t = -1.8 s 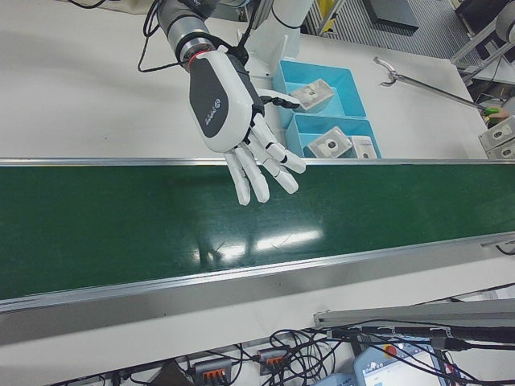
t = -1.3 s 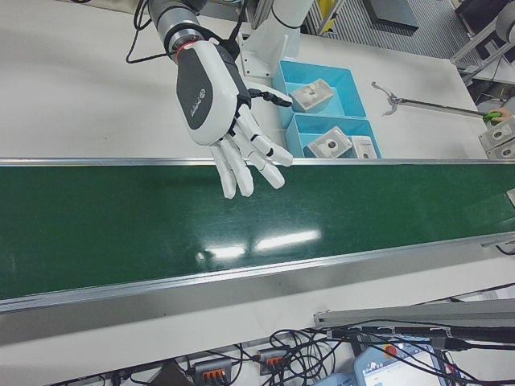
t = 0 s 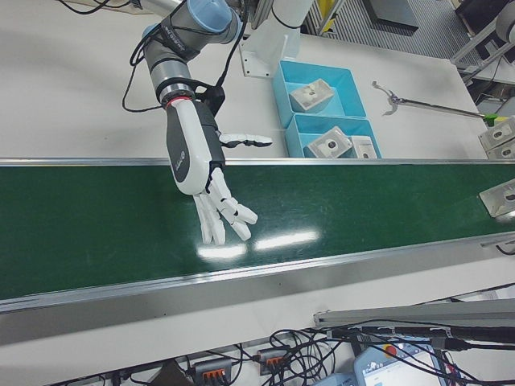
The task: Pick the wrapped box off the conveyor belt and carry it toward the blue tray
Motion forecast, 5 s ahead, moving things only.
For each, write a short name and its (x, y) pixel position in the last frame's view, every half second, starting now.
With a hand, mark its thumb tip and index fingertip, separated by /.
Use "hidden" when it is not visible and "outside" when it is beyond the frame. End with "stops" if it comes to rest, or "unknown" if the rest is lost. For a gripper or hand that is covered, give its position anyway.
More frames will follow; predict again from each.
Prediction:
plastic-wrapped white box: (513, 194) (510, 194) (504, 194) (491, 194) (478, 195) (468, 196) (461, 196) (451, 196) (434, 197) (417, 198) (400, 198)
white five-fingered robot hand: (272, 142)/(257, 220) (273, 135)/(262, 213) (274, 128)/(267, 206) (278, 134)/(271, 212) (282, 140)/(274, 218) (283, 142)/(275, 220) (283, 142)/(276, 220) (284, 138)/(277, 220) (286, 127)/(279, 223) stops

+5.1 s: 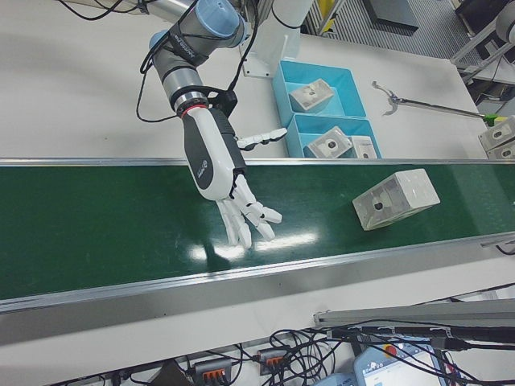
plastic-wrapped white box: (396, 199) (384, 199) (366, 200) (348, 201) (330, 202) (314, 203) (305, 199) (298, 194) (291, 189) (307, 167) (326, 143)
white five-fingered robot hand: (286, 131)/(282, 219) (286, 131)/(282, 219) (284, 141)/(278, 224) (281, 152)/(273, 231) (279, 163)/(269, 238) (281, 163)/(275, 244) (279, 163)/(282, 237) (277, 164)/(290, 228) (274, 164)/(298, 219) (297, 141)/(315, 195) (323, 115)/(333, 171)

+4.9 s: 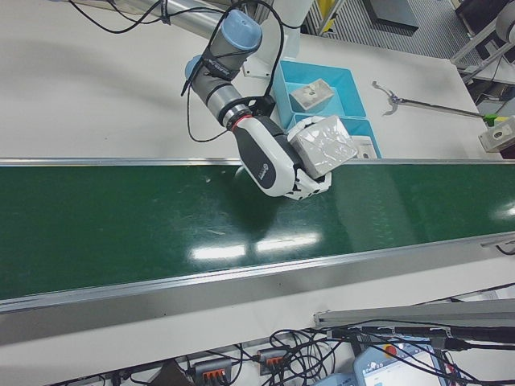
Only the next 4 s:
plastic-wrapped white box: (323, 146) (348, 121) (368, 99) (369, 93) (372, 90) (371, 89) (375, 95) (380, 105) (384, 111)
white five-fingered robot hand: (320, 118)/(330, 174) (343, 96)/(355, 150) (362, 77)/(376, 129) (363, 72)/(379, 119) (365, 69)/(382, 115) (363, 72)/(387, 116) (363, 75)/(392, 118) (365, 77)/(399, 119) (366, 78)/(404, 120)

